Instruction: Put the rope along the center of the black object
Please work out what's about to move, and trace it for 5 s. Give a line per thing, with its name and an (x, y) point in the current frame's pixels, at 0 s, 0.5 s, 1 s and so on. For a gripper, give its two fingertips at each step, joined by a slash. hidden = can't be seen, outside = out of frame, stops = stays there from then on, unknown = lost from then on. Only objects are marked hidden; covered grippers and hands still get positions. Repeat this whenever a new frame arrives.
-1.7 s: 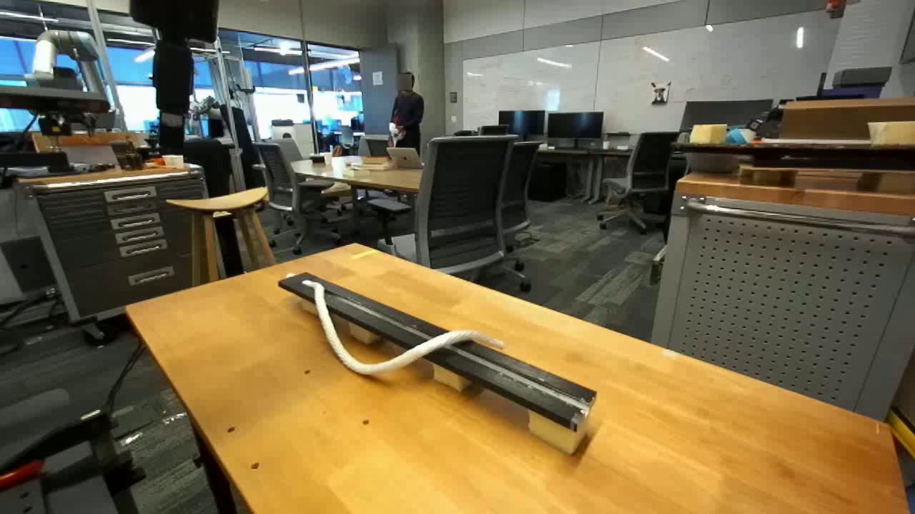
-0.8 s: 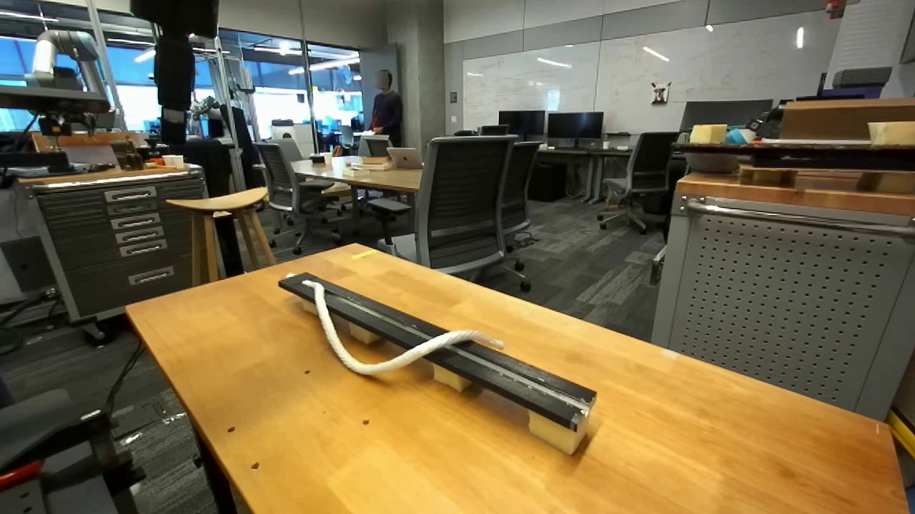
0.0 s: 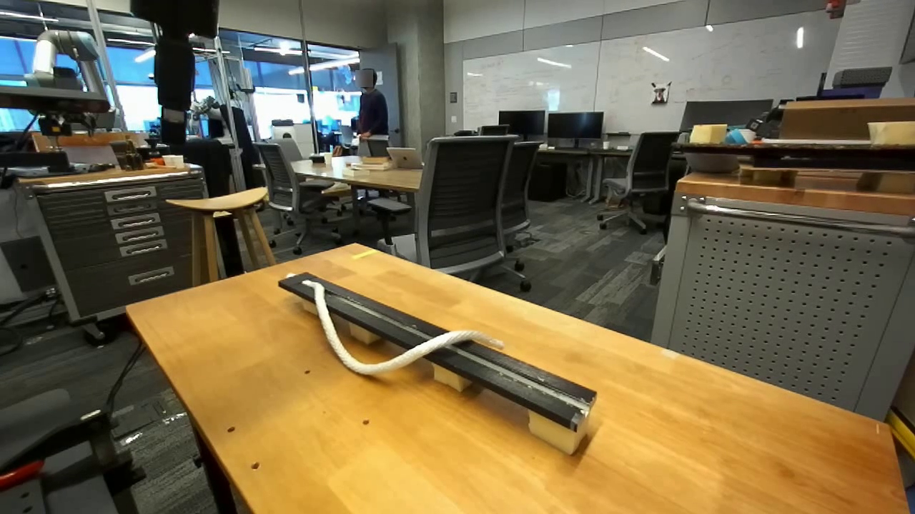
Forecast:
gripper: (173, 143)/(174, 128) (173, 143)/(174, 128) (180, 145)/(181, 130) (253, 133)/(243, 126) (343, 128)/(321, 127) (413, 142)/(387, 143) (464, 159)/(435, 161) (464, 167)/(436, 171) (463, 164)/(435, 168) (476, 207)/(449, 209) (472, 249)/(449, 240)

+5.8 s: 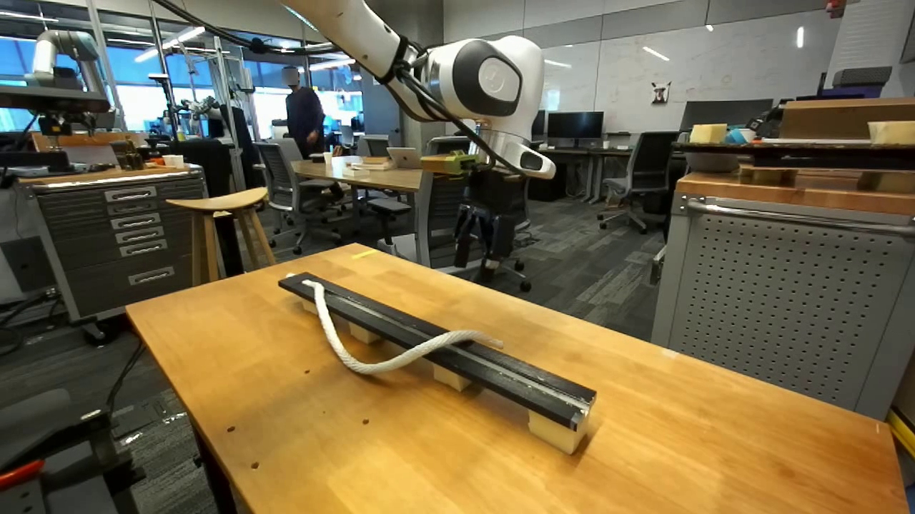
white rope: (387, 347) (387, 347) (387, 347) (387, 347) (387, 347) (387, 347) (387, 347) (390, 345) (405, 334) (414, 321) (412, 329)
gripper: (483, 283)/(461, 268) (481, 285)/(458, 271) (480, 317)/(458, 300) (492, 322)/(469, 305) (494, 336)/(468, 320) (487, 344)/(463, 329) (479, 342)/(470, 336) (479, 339)/(476, 337) (501, 329)/(498, 327) (508, 315)/(506, 313) (496, 333)/(495, 330)

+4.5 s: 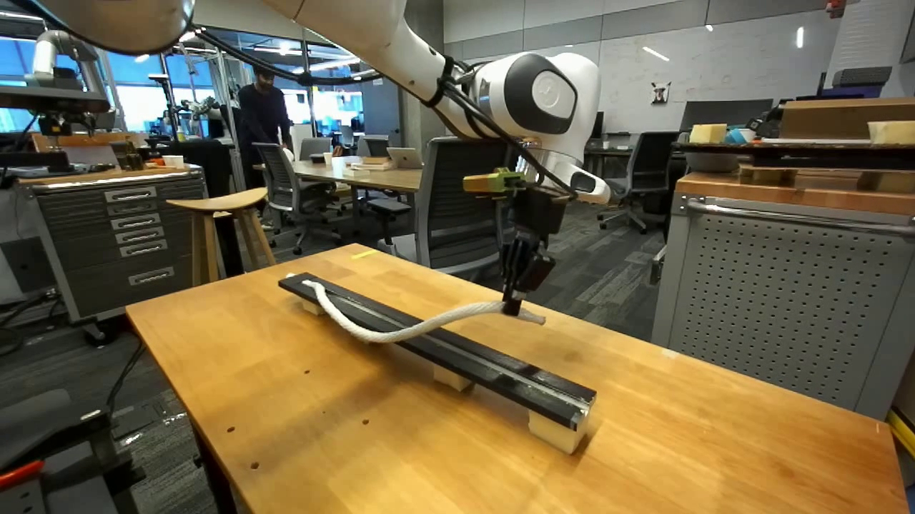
white rope: (415, 320) (411, 329) (423, 320) (431, 309) (426, 320) (439, 318) (435, 333) (434, 338) stops
gripper: (510, 315)/(507, 313) (496, 332)/(495, 329) (504, 326)/(504, 323) (508, 317)/(510, 314) (508, 320)/(510, 317) (530, 333)/(532, 330) (526, 361)/(529, 359) (523, 381)/(526, 379) (528, 384)/(531, 381) (537, 377)/(541, 374) (536, 384)/(539, 382)

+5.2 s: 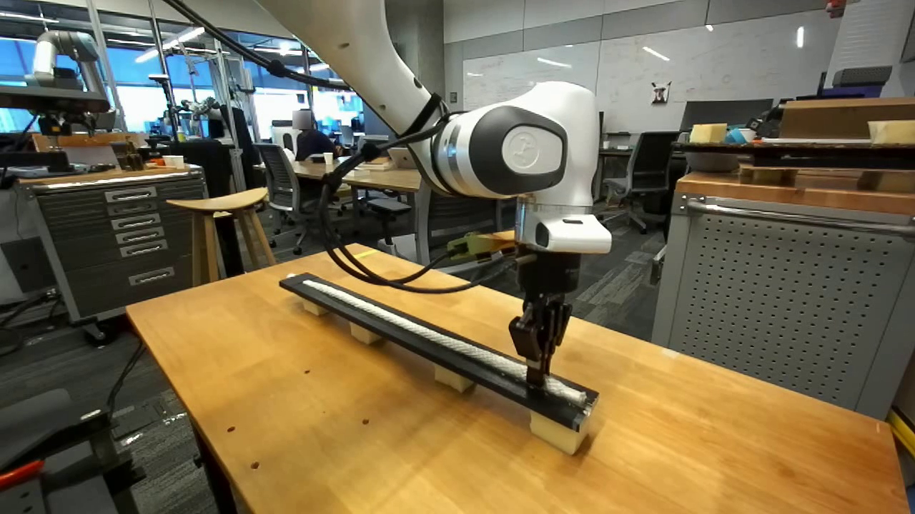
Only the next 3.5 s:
gripper: (536, 384)/(539, 382) (535, 384)/(538, 381) (518, 380)/(539, 368) (517, 379)/(543, 363) (523, 338)/(550, 319) (512, 272)/(520, 256) (491, 241)/(480, 229) (464, 242)/(443, 230)

